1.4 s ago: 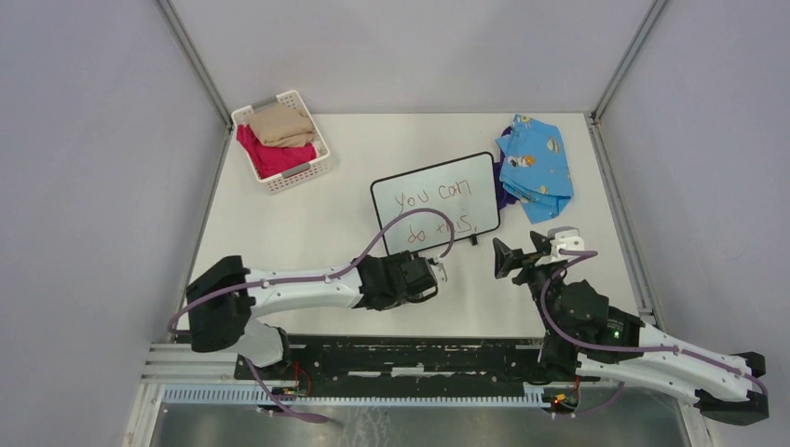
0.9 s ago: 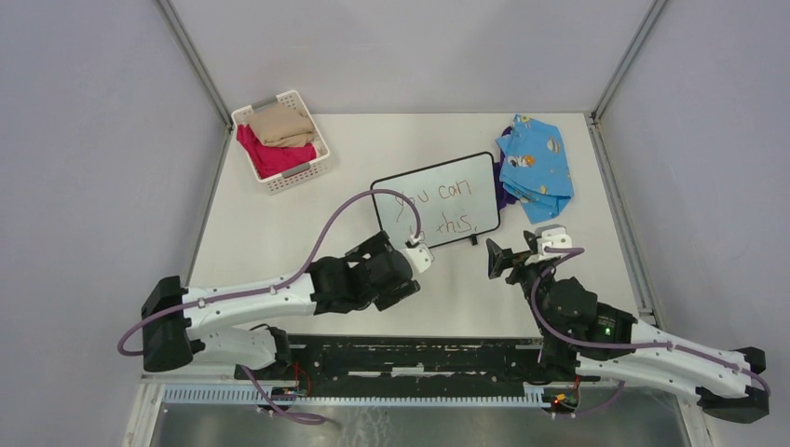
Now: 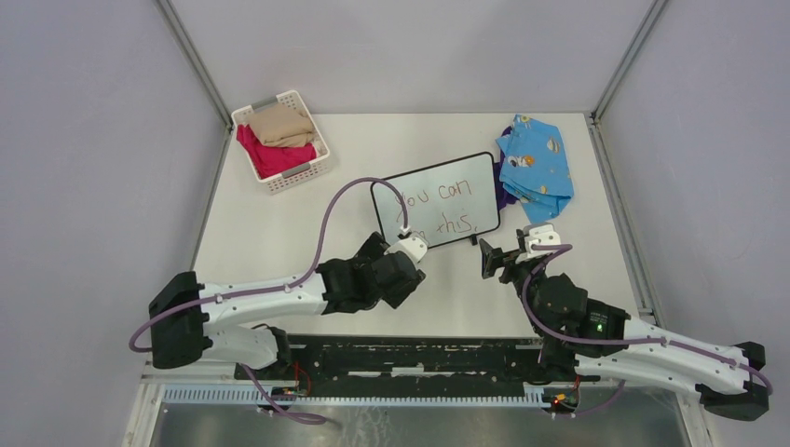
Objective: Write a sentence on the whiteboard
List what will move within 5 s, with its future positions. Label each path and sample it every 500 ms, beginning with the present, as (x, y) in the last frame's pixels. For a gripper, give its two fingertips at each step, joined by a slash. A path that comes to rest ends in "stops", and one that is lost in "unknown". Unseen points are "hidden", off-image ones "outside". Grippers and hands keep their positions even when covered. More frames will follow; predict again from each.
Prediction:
robot's left gripper: (371, 258)/(398, 282) (379, 275)/(402, 299) (398, 273)/(417, 295) (402, 276)/(421, 296) (404, 279)/(421, 299) (400, 266)/(423, 289) (385, 224)/(418, 244) (354, 215)/(394, 224) (325, 152)/(370, 143) (312, 117)/(362, 110) (321, 117)/(362, 108)
robot's right gripper: (481, 239)/(515, 229) (481, 239)/(516, 230) (482, 240)/(516, 231) (482, 239)/(516, 231) (482, 239)/(516, 231) (482, 240)/(516, 231) (478, 241)/(513, 232) (474, 237)/(511, 227) (466, 162)/(519, 156) (457, 92)/(512, 92) (482, 70)/(530, 82)

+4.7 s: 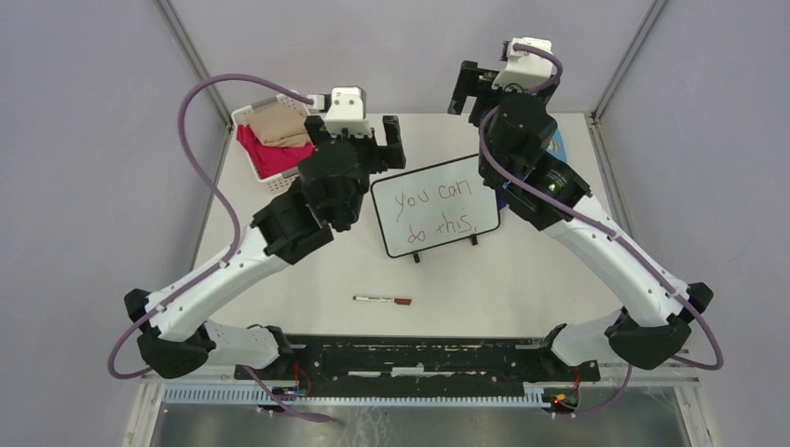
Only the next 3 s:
robot's left gripper: (347, 125)/(394, 124) (325, 85)/(366, 73) (270, 81)/(311, 63) (279, 94)/(322, 79) (277, 111)/(321, 97) (287, 98)/(334, 91) (293, 104)/(340, 99)
robot's right gripper: (470, 75)/(521, 83) (488, 64)/(535, 77) (576, 88)/(625, 107) (506, 124)/(563, 125) (513, 145)/(568, 145) (532, 152)/(588, 150) (526, 160)/(580, 158)

